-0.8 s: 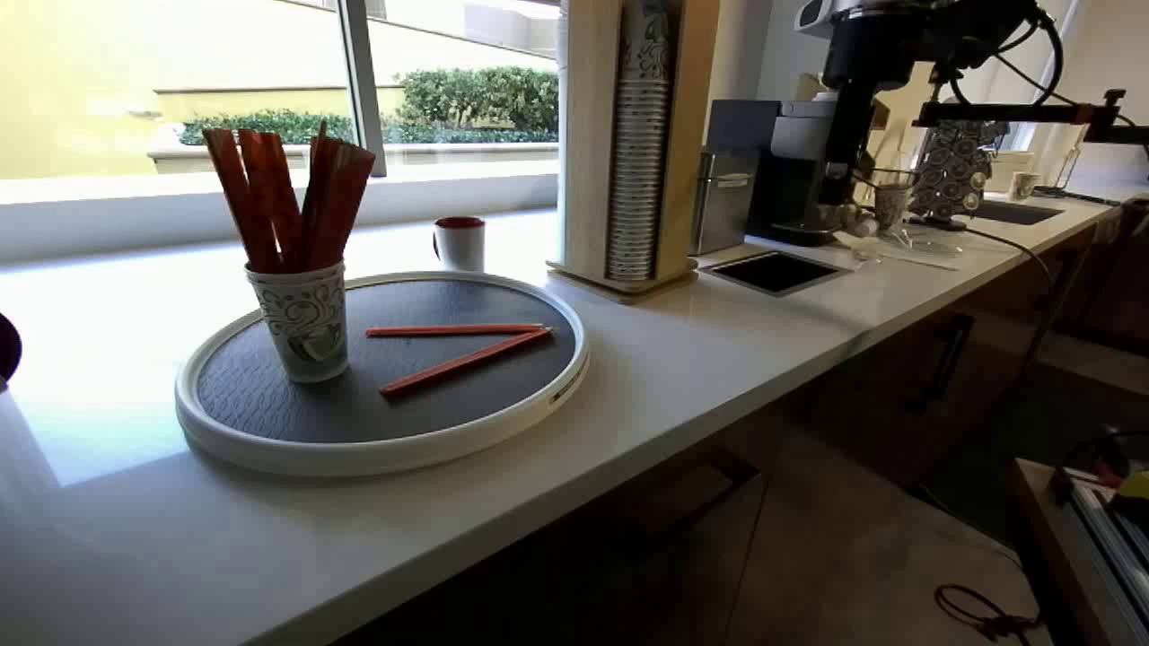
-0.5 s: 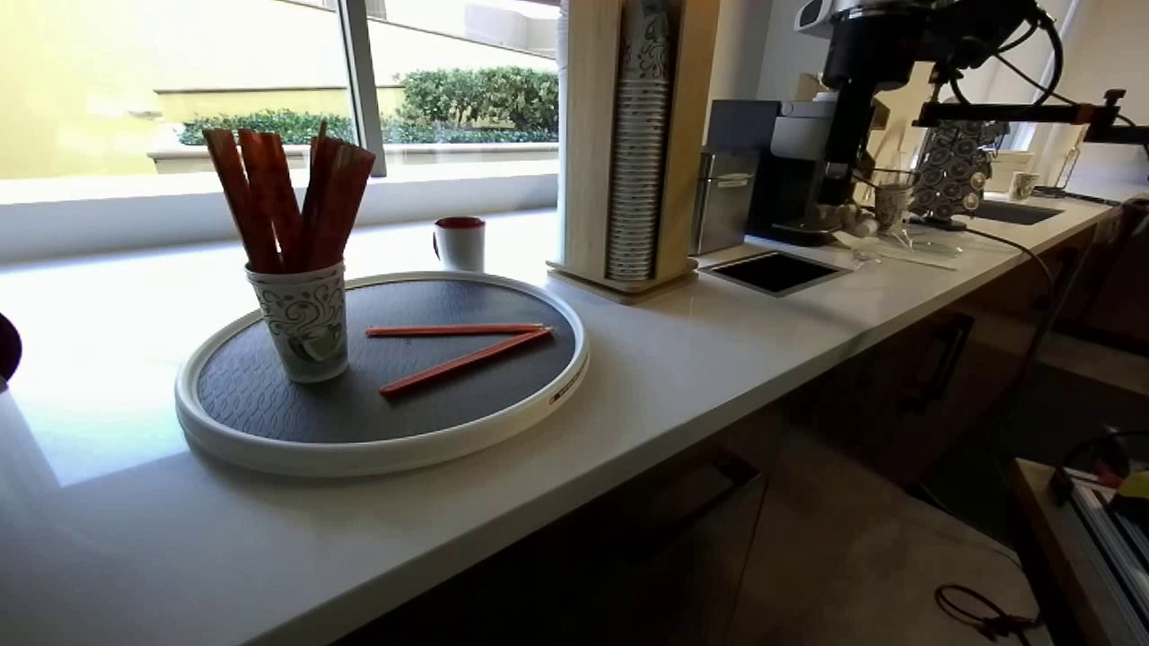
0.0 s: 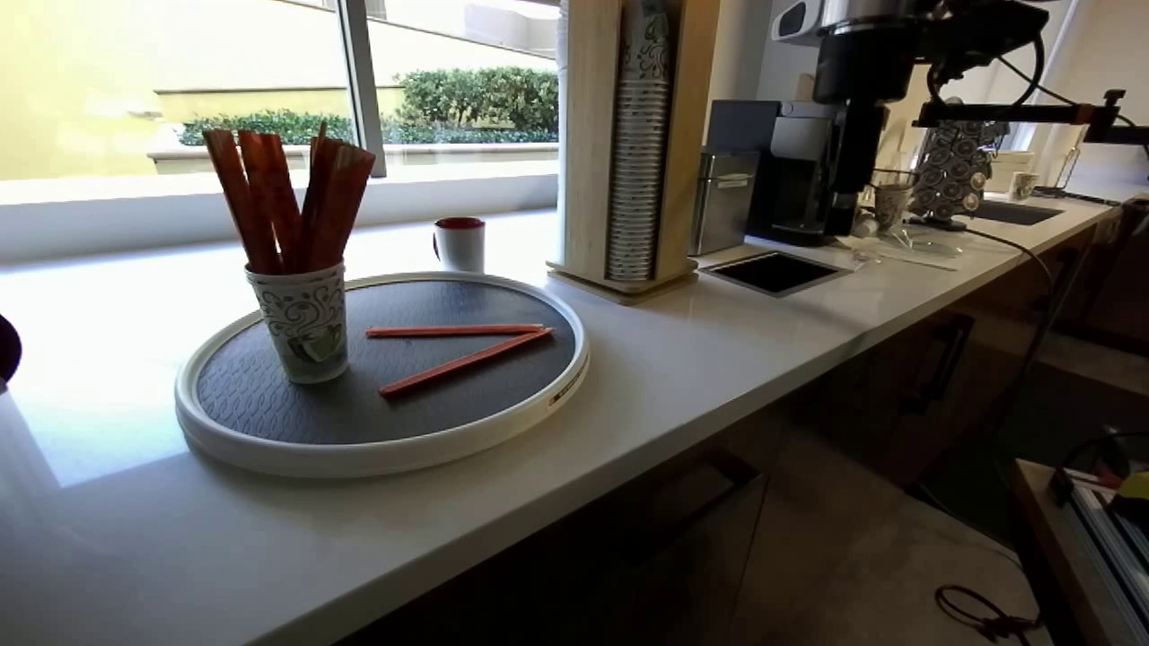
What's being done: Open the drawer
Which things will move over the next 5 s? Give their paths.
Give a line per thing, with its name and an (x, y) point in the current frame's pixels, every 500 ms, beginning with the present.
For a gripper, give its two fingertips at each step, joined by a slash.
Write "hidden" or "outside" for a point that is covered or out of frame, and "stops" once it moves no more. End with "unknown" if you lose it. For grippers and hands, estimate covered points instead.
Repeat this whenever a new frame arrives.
black robot gripper: (815, 214)/(837, 235) (785, 299)/(822, 351) (753, 345)/(800, 413) (720, 388)/(779, 470) (714, 436)/(779, 520) (706, 442)/(774, 526) (710, 464)/(783, 547) (700, 480)/(768, 562) (689, 486)/(753, 568) (683, 492)/(744, 575) (676, 508)/(733, 589)

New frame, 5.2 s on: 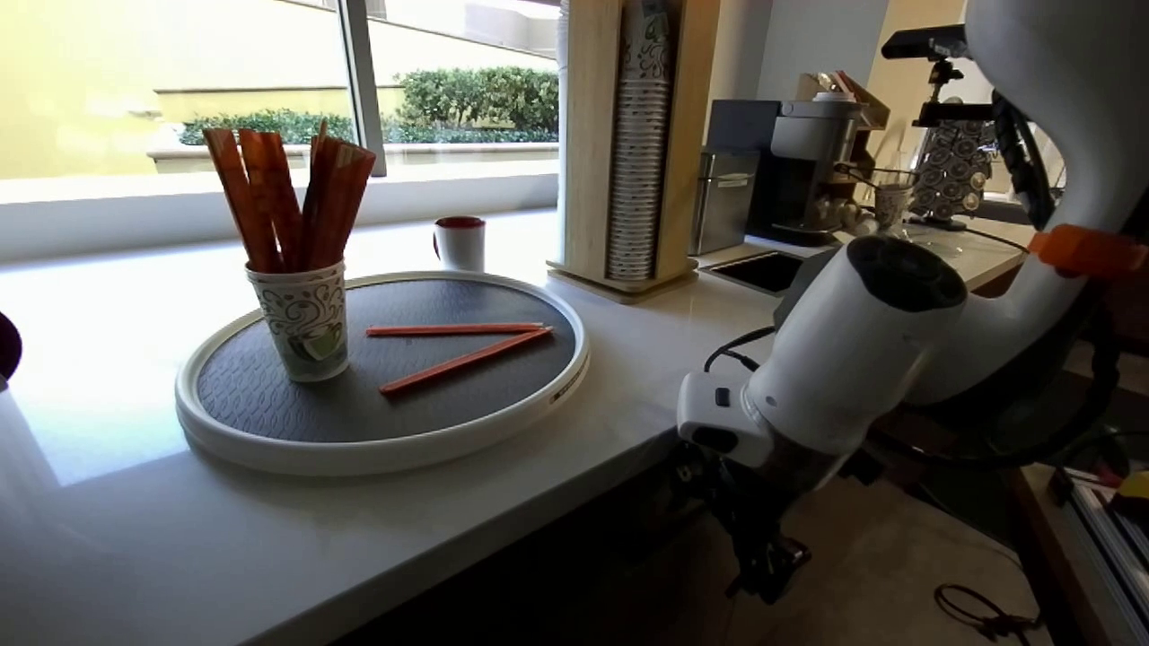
brown drawer with dark handle: (619, 488) (619, 488) (619, 488) (624, 491) (637, 500) (668, 518) (700, 537) stops
black robot gripper: (673, 515)/(729, 596) (675, 526)/(736, 609) (676, 538)/(742, 621) (682, 556)/(754, 633) (698, 587)/(777, 643) (752, 619)/(850, 644) (817, 644)/(936, 644) (855, 644)/(981, 644) (875, 644)/(1005, 644) (878, 644)/(1009, 644) outside

